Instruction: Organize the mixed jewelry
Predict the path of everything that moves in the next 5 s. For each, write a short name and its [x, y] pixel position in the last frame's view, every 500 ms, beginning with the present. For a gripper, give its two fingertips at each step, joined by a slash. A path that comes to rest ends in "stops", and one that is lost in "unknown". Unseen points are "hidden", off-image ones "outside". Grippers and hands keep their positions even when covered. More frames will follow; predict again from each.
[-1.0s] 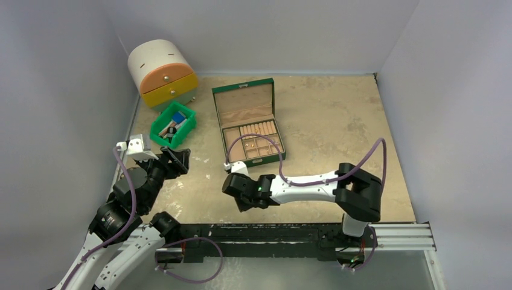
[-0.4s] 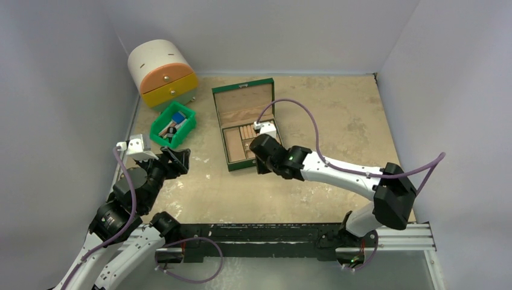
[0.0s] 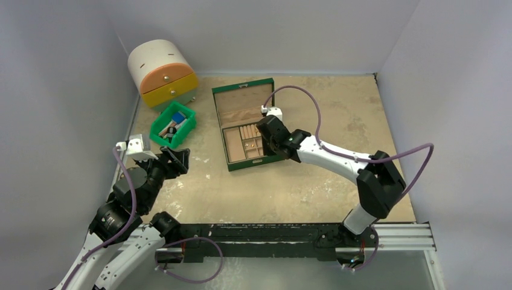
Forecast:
green jewelry box with hinged lid: [249, 125] [249, 125] [249, 125] [249, 125] [249, 125] [249, 125] [248, 125] [247, 130] [249, 138] [250, 143] [250, 143]
robot's right gripper: [267, 148]/[267, 148] [264, 149]/[264, 149] [262, 149]/[265, 148] [268, 132]/[272, 132] [294, 86]/[294, 86] [282, 81]/[282, 81] [268, 90]/[268, 90] [264, 92]/[264, 92] [268, 102]/[268, 102] [264, 114]/[264, 114] [257, 139]/[257, 139]

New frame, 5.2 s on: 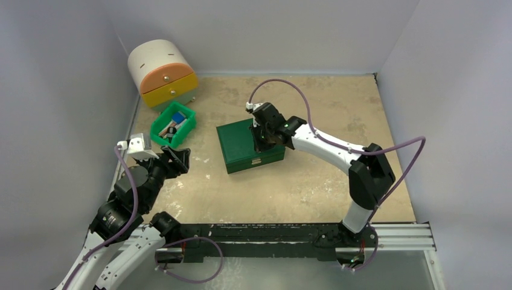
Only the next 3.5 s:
robot's left gripper: [170, 151]/[188, 149] [170, 151]/[188, 149] [171, 151]/[188, 149] [171, 151]/[188, 149] [172, 151]/[190, 148] [186, 143]/[207, 140] [176, 133]/[194, 127] [166, 137]/[186, 131]
robot's right gripper: [256, 149]/[256, 149] [254, 153]/[254, 153] [255, 153]/[255, 153] [260, 150]/[261, 150] [298, 119]/[304, 119] [315, 135]/[336, 137] [315, 151]/[336, 155] [322, 153]/[342, 156]

